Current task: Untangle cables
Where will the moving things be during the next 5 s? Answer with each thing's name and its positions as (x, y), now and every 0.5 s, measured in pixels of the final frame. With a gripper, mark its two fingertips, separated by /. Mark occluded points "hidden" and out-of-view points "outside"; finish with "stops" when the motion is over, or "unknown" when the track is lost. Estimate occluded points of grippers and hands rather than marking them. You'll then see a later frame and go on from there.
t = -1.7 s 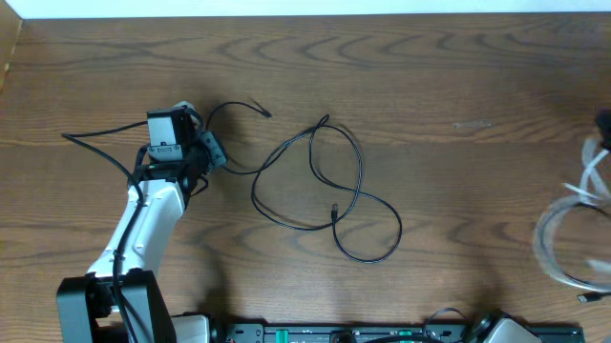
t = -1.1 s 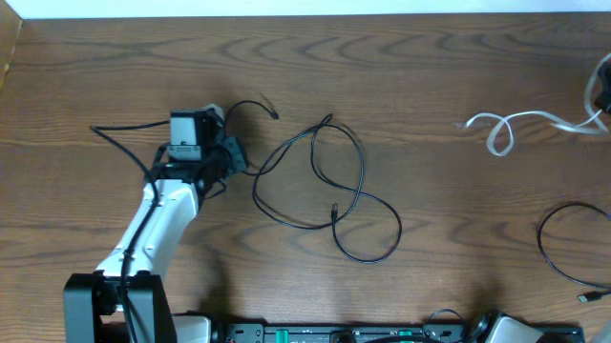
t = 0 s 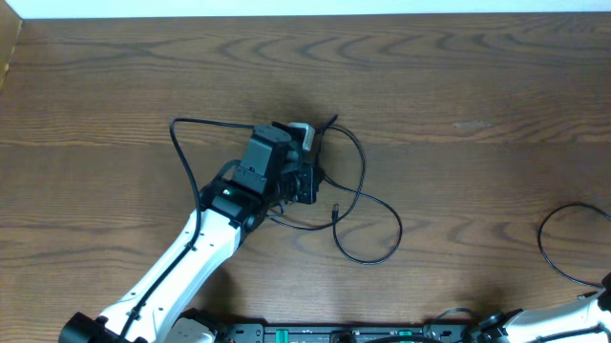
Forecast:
robot's left gripper: (319, 173)/(324, 173) (322, 174)/(327, 176) (332, 181)/(337, 183) (332, 181)/(337, 183) (331, 182)/(337, 183) (333, 178)/(338, 180) (268, 138)/(279, 139) (220, 141)/(253, 139) (196, 141)/(242, 136) (193, 145)/(238, 141) (197, 142)/(243, 145)
robot's right gripper: outside outside outside outside outside outside (457, 76)/(498, 86) (383, 91)/(431, 86) (358, 104)/(406, 93) (361, 108)/(409, 96) (319, 151)/(360, 129)

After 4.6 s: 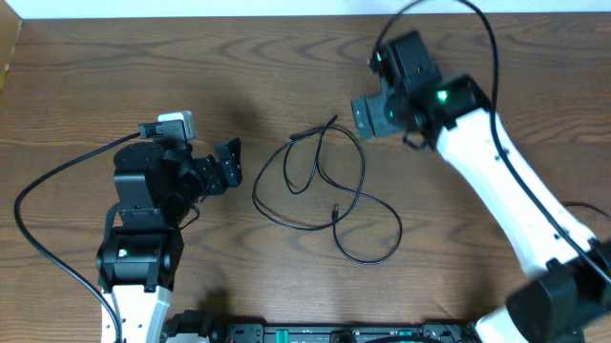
black cable: (327, 189) (327, 189) (327, 189) (327, 189) (324, 185) (321, 182) (378, 114) (405, 125) (460, 84) (506, 95) (552, 107)
robot's left gripper: (193, 145)/(238, 141) (201, 141)/(247, 146) (180, 142)/(229, 140) (179, 150)/(228, 147) (180, 155)/(229, 151) (181, 160)/(230, 156) (183, 164)/(231, 160) (186, 164)/(234, 160) (189, 164)/(236, 161) stops
robot's right gripper: (361, 117)/(409, 105) (308, 156)/(348, 133) (300, 159)/(344, 146) (288, 159)/(330, 152) (300, 165)/(312, 164) (312, 148)/(312, 148) (398, 87)/(398, 87) (424, 81)/(424, 81) (488, 12)/(488, 12) (563, 27)/(563, 27) outside

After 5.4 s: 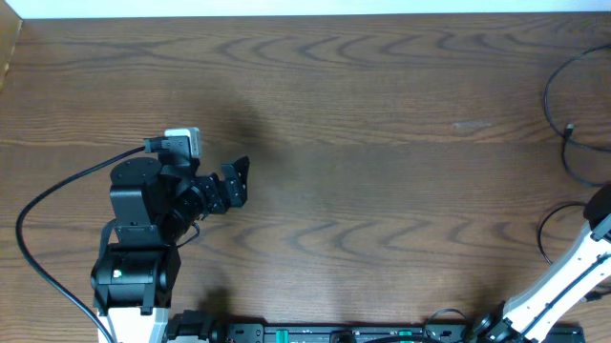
black cable: (588, 116) (593, 136) (594, 146) (590, 143) (584, 143) stops
robot's left gripper: (200, 159)/(247, 160) (212, 161)/(256, 164) (213, 160)/(258, 165) (214, 164)/(258, 169) (215, 171)/(259, 176) (218, 172)/(262, 180) (218, 169)/(262, 178) (219, 167)/(263, 180) (210, 170)/(256, 183) (190, 181)/(241, 189) (179, 199)/(232, 204)
robot's right gripper: outside outside outside outside outside outside outside outside (534, 138)/(592, 162) (497, 147)/(558, 159) (478, 184)/(534, 196)

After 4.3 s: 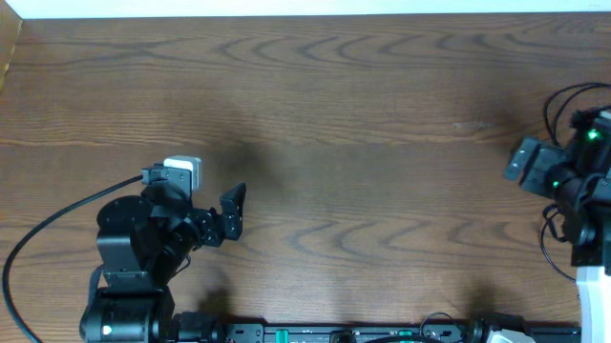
robot's left gripper: (192, 176)/(243, 186) (188, 186)/(239, 194) (175, 218)/(229, 221) (182, 223)/(233, 225) (179, 221)/(231, 224) (179, 221)/(231, 224) (179, 221)/(231, 224) (179, 221)/(231, 224) (178, 223)/(230, 226) (175, 236)/(228, 240) (174, 238)/(228, 241)
robot's right gripper: (515, 146)/(573, 166) (481, 174)/(539, 186) (479, 189)/(536, 200) (479, 193)/(536, 203) (481, 193)/(538, 205) (477, 210)/(535, 221) (477, 215)/(534, 226) stops

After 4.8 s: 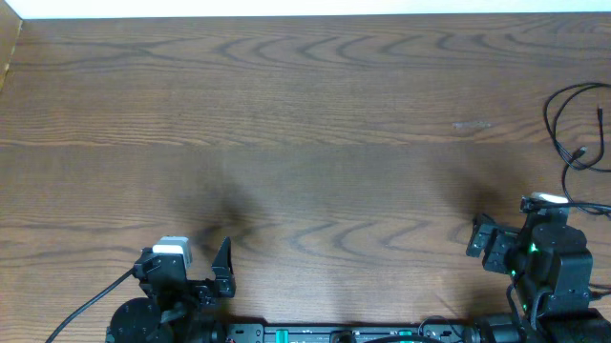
robot's left gripper: (174, 238)/(228, 241) (178, 236)/(230, 239) (186, 221)/(235, 224) (186, 210)/(235, 212) (180, 199)/(229, 200) (174, 195)/(224, 194) stops

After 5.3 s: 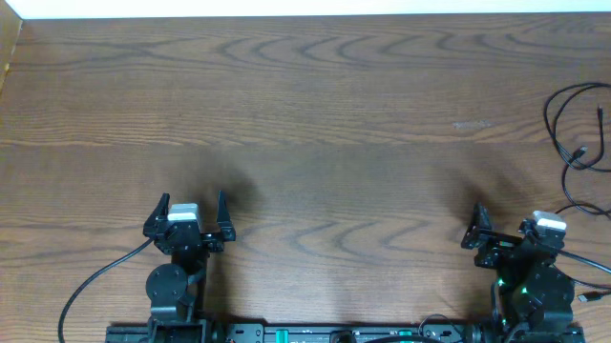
robot's right gripper: (478, 204)/(531, 215) (471, 195)/(523, 203) (468, 188)/(519, 194) (462, 190)/(515, 193) stops

